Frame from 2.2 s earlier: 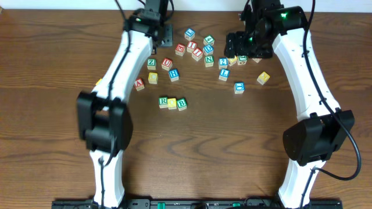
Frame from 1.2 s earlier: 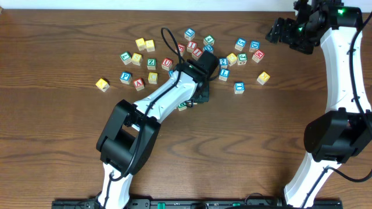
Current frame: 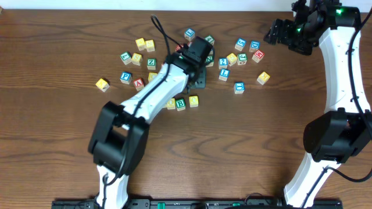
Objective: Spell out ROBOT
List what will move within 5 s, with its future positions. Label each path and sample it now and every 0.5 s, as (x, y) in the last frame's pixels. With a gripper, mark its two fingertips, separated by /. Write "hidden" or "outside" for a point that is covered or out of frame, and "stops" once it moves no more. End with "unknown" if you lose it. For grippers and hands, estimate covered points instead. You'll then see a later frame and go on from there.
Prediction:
blue T block: (239, 88) (239, 88) (239, 88) (239, 88) (239, 89) (240, 95) (241, 96) (236, 96) (220, 96) (208, 96) (206, 96)
robot's left gripper: (185, 79)/(198, 80) (147, 60)/(163, 60) (124, 60)/(140, 58) (122, 61)/(137, 59) (122, 61)/(137, 59) (122, 61)/(137, 59) (122, 63)/(137, 61) (124, 63)/(139, 61) (124, 63)/(139, 61) (123, 69)/(138, 66) (138, 95)/(140, 95)
robot's right gripper: (265, 38)/(289, 46) (244, 43)/(270, 48) (216, 53)/(240, 53) (237, 79)/(251, 81) (238, 81)/(238, 81) (234, 94)/(234, 94) (254, 91)/(254, 91) (246, 95)/(246, 95) (224, 96)/(224, 96) (213, 99)/(213, 99) (212, 97)/(212, 97)

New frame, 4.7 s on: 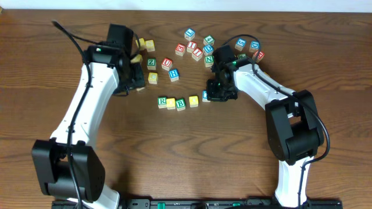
green R block: (162, 103) (162, 103) (165, 102) (168, 101) stops
yellow O block: (171, 104) (171, 104) (174, 103) (177, 103) (179, 103) (179, 103) (179, 103) (179, 103) hidden hidden hidden
robot's left gripper: (125, 85)/(139, 82) (145, 98)/(146, 98) (156, 100)/(157, 100) (162, 99)/(163, 99) (163, 99)/(164, 99) (164, 101)/(165, 101) (164, 101)/(165, 101) (164, 100)/(165, 100) (151, 96)/(151, 96) (143, 95)/(143, 95) (143, 95)/(143, 94)
robot's right gripper: (212, 98)/(212, 98) (212, 97)/(212, 97) (212, 97)/(212, 97) (213, 99)/(213, 99) (211, 83)/(211, 83) (206, 90)/(206, 90) (201, 93)/(201, 93) (194, 89)/(194, 89) (191, 97)/(191, 97) (187, 114)/(187, 114) (188, 111)/(188, 111)

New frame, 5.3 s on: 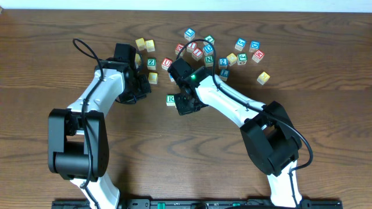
robot's left gripper: (143, 95)/(143, 94) (143, 95)/(144, 94) (161, 96)/(161, 96) (172, 83)/(173, 83) (172, 91)/(172, 91) (172, 91)/(173, 91) (163, 96)/(164, 96) (168, 99)/(169, 99) (168, 99)/(169, 99) (137, 73)/(141, 73) (86, 57)/(118, 53)
robot's right gripper: (187, 109)/(187, 109) (198, 93)/(198, 93) (215, 99)/(215, 99) (217, 95)/(217, 95) (217, 96)/(217, 96) (217, 96)/(217, 96) (217, 96)/(217, 96) (218, 99)/(218, 99) (214, 100)/(214, 100) (232, 80)/(238, 81) (273, 77)/(310, 81)

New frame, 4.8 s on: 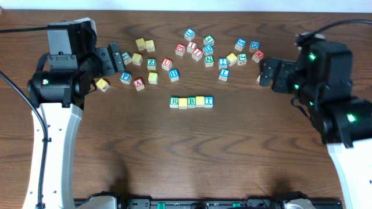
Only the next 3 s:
robot's left gripper: (86, 57)/(118, 53) (86, 57)/(118, 53) (86, 57)/(118, 53) (86, 57)/(118, 53) (85, 60)/(118, 56) (87, 114)/(118, 111) (90, 120)/(121, 118)
robot's right gripper: (262, 63)/(296, 67) (284, 76)/(321, 82) (277, 111)/(308, 115) (270, 117)/(301, 119) stops

